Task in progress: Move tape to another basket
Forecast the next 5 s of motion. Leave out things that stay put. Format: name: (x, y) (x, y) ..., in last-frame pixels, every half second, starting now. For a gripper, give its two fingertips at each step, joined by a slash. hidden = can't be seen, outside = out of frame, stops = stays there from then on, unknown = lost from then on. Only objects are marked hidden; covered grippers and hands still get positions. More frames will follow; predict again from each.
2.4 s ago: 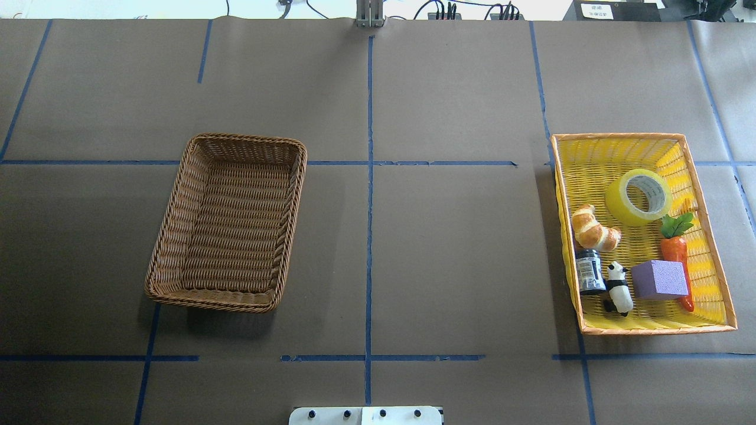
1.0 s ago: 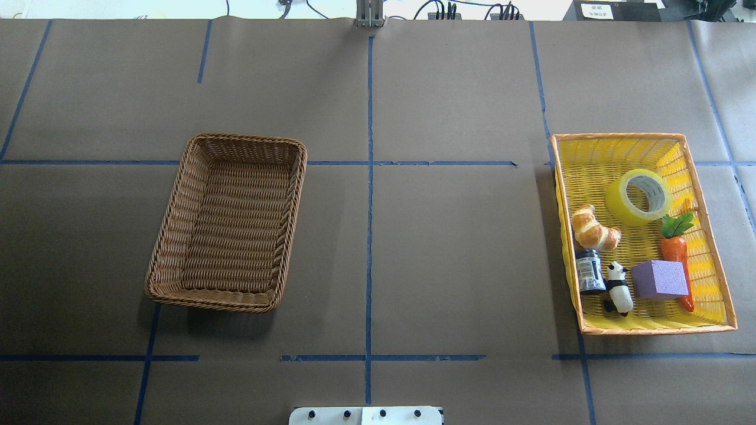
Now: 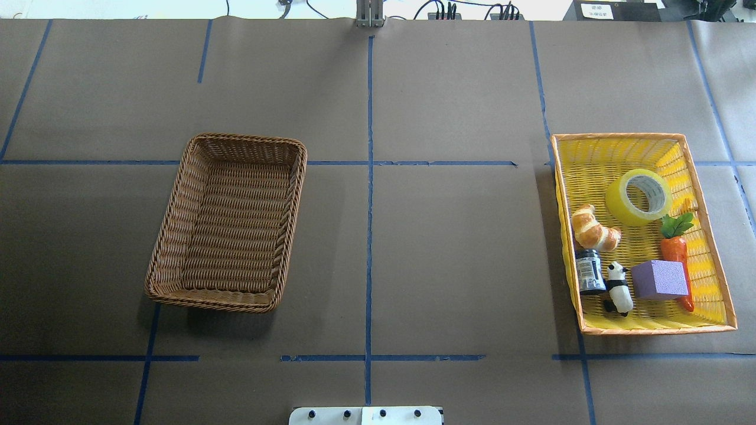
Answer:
yellow tape roll: (638, 197) (638, 197) (638, 197) (638, 197) (638, 197) (636, 197) (625, 189) (575, 154) (483, 155) (429, 172) (412, 181)
robot's left gripper: outside outside outside outside outside outside outside outside/(6, 89) (141, 122)/(182, 109) (227, 132)/(262, 103) (289, 145)/(309, 97)
robot's right gripper: outside outside (686, 168)/(726, 159) (651, 177)/(687, 172) (643, 189)/(673, 184) (646, 196)/(659, 193) (638, 189)/(645, 187) (592, 158)/(599, 159) (498, 163)/(506, 167) (436, 188)/(442, 194) (417, 200)/(422, 207)

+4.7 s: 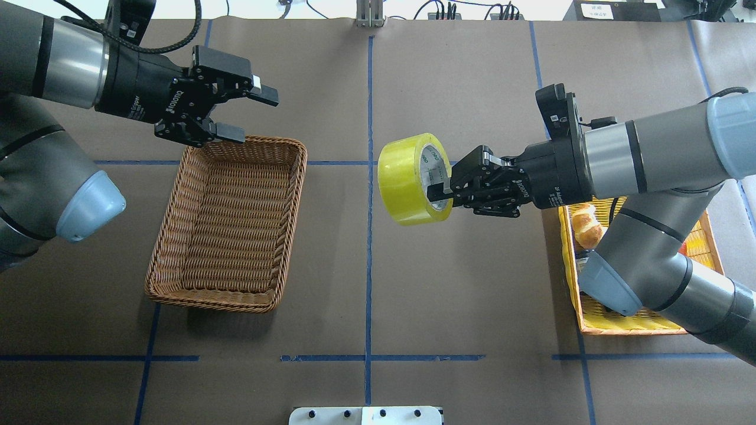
yellow tape roll: (415, 179) (408, 181) (398, 181) (391, 192) (380, 209) (373, 213) (364, 212) (339, 211) (304, 201) (260, 208) (227, 217)
robot's left gripper: (248, 134)/(279, 98) (313, 161)/(324, 108) (343, 194)/(338, 137) (357, 193)/(346, 132) (367, 197)/(357, 138) (377, 192)/(372, 155) (371, 178)/(371, 177) (346, 180)/(346, 179) (315, 180)/(316, 179) (279, 195)/(279, 195) (248, 215)/(249, 215)
robot's right gripper: (429, 194)/(435, 200) (410, 203)/(414, 212) (405, 204)/(407, 214) (395, 224)/(397, 235) (383, 235)/(385, 246) (380, 235)/(383, 247) (385, 212)/(394, 258) (421, 204)/(428, 251) (493, 169)/(503, 205) (568, 142)/(582, 176) (617, 116)/(635, 148)

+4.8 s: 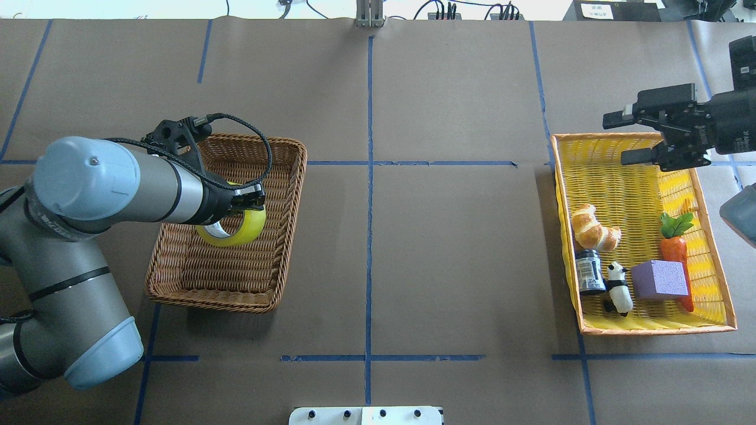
robot's left gripper: (254, 207)/(255, 207) (245, 219)/(245, 219) (252, 218)/(253, 218) (243, 219)/(260, 216) (186, 176)/(220, 173) (31, 126)/(70, 131) outside outside outside outside outside
robot's right gripper: (604, 122)/(620, 156) (623, 113)/(643, 144) (619, 118)/(639, 148) (617, 119)/(638, 149) (628, 110)/(651, 139) (653, 104)/(682, 124) (709, 98)/(749, 103) outside outside outside outside

